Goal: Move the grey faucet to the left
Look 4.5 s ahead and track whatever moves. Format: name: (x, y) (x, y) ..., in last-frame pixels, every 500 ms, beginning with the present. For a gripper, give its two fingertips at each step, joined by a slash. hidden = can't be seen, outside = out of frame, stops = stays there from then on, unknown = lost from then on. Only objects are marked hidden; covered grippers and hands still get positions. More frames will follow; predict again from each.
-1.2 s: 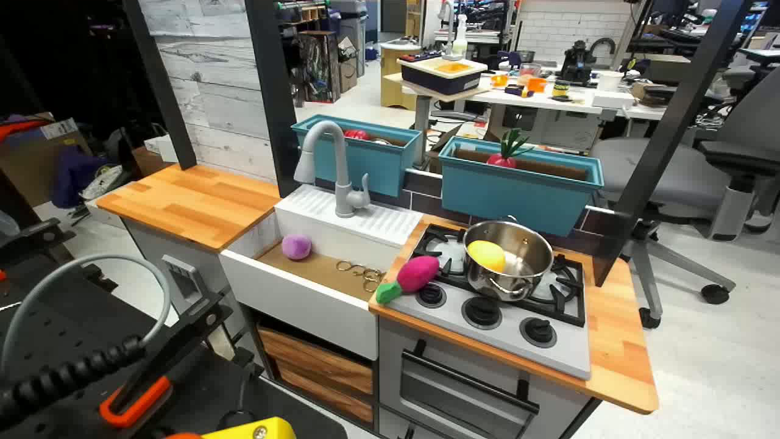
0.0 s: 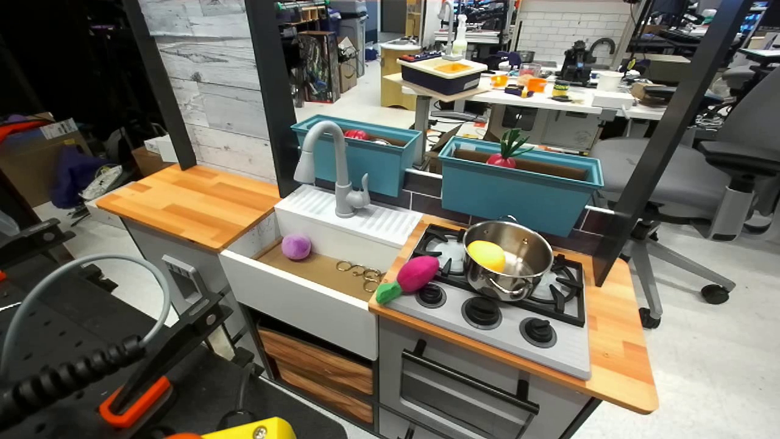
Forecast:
gripper: outside (184, 43)/(124, 36) (266, 123)/(218, 115) (313, 156)/(271, 147) (320, 180)/(281, 171) (310, 180)/(273, 172) (293, 177)/(256, 168) (251, 156)/(211, 147) (254, 158)/(214, 147) (255, 135)/(216, 122)

